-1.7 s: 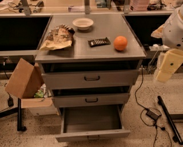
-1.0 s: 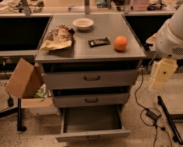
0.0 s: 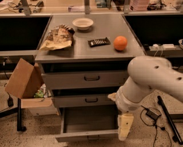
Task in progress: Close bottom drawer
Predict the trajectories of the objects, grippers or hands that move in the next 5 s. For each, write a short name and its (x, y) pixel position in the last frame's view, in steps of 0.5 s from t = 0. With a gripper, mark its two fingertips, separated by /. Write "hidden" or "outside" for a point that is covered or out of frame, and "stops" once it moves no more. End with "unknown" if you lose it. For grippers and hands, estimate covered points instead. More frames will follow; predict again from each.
robot gripper with yellow fingers: (108, 96)/(122, 139) (109, 97)/(123, 140) (110, 104)/(123, 143) (111, 112)/(122, 146) (110, 117)/(120, 146) (109, 120)/(119, 146) (108, 121)/(117, 146) (106, 126)/(114, 146) (104, 137)/(109, 146) (104, 144)/(106, 146) (106, 144)/(107, 146)

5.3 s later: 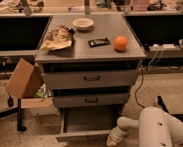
grey drawer with black handle: (92, 124) (92, 124) (92, 124) (92, 123) (92, 122) (92, 121) (92, 121) stops
robot gripper with yellow fingers: (107, 143)/(108, 145) (107, 142)/(109, 146) (106, 140)/(110, 146) (107, 136)/(113, 146) (107, 135)/(112, 146) (107, 135)/(110, 145) (109, 136)/(110, 137) (109, 134)/(110, 136) (109, 134)/(110, 136) (109, 134)/(110, 137) (109, 132)/(111, 141)

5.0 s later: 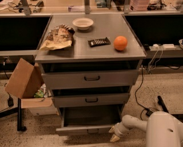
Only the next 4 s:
grey drawer with black handle: (92, 120) (92, 117) (92, 116) stops
robot gripper with yellow fingers: (109, 132)/(111, 141) (109, 127)/(113, 144) (109, 125)/(113, 144) (109, 128)/(111, 135) (109, 128)/(110, 130) (109, 127)/(110, 129) (109, 126)/(110, 128) stops

